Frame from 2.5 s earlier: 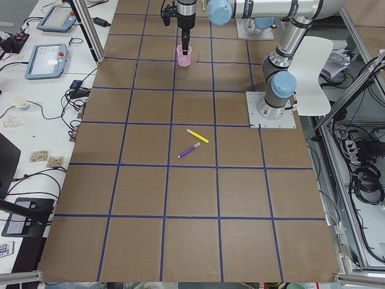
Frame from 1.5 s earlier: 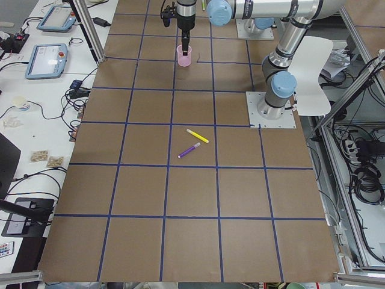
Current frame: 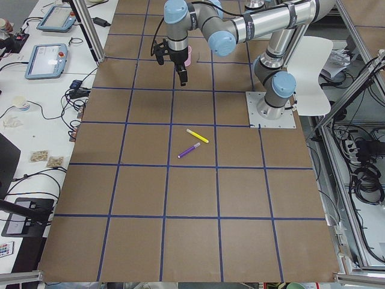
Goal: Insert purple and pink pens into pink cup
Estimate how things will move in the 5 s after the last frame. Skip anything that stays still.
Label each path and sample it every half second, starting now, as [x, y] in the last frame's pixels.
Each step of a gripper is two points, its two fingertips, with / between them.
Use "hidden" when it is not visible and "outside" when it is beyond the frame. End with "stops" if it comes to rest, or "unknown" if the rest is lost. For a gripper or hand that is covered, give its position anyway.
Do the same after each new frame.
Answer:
pink pen: hidden hidden [185, 10] [185, 10] [185, 10] [185, 10] [185, 8] [184, 7] [182, 4] [180, 2] [178, 7]
robot's left gripper: [183, 86]/[179, 72] [183, 101]/[177, 88] [185, 120]/[178, 107] [186, 137]/[179, 124] [186, 148]/[179, 134] [183, 155]/[177, 140] [183, 159]/[177, 145] [183, 160]/[178, 147] [183, 158]/[179, 150] [183, 157]/[180, 151] [181, 155]/[180, 153]
robot's right gripper: outside outside outside outside/[173, 1] [187, 7]/[178, 10] [186, 9]/[178, 12] [185, 10]/[179, 12] [183, 10]/[181, 11] [181, 2]/[179, 2] outside [177, 3]/[175, 3]

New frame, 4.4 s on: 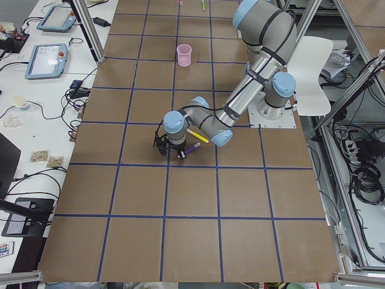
purple pen: [189, 150] [188, 150] [184, 146] [175, 136] [170, 131] [170, 131] [170, 131] [169, 130] [167, 128] [165, 104] [163, 74]
pink pen: [180, 1] [179, 6] [178, 13] [181, 25] [183, 35] [183, 42] [183, 48] [183, 51] stops
robot's left gripper: [183, 158]/[180, 150] [182, 155]/[181, 153] [177, 153]/[176, 151] [163, 138]/[162, 136] [161, 134]/[160, 131] [160, 133]/[160, 131] [160, 133]/[160, 131] [160, 133]/[160, 131] [159, 132]/[159, 130] [147, 103]/[146, 100] [149, 67]/[148, 65]
robot's right gripper: outside [177, 1]/[175, 1] [178, 11]/[176, 11] [182, 24]/[180, 23] [187, 31]/[185, 31] [187, 35]/[184, 35] [185, 41]/[182, 40] [186, 41]/[181, 40] [186, 31]/[175, 27] [182, 11]/[169, 4] [179, 0]/outside

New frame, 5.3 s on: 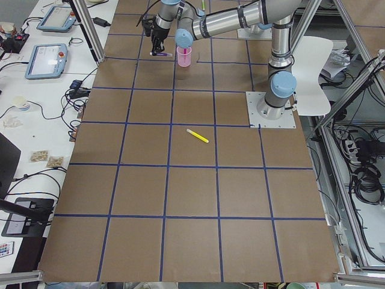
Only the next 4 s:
purple pen: [161, 54] [170, 48] [177, 45] [180, 48] [182, 50] stops
robot's left gripper: [156, 54]/[155, 52] [165, 47]/[164, 45] [172, 47]/[171, 45] [174, 49]/[173, 48] [176, 50]/[175, 48] [178, 51]/[174, 43] [176, 50]/[171, 40] [167, 53]/[167, 42] [168, 58]/[170, 46]

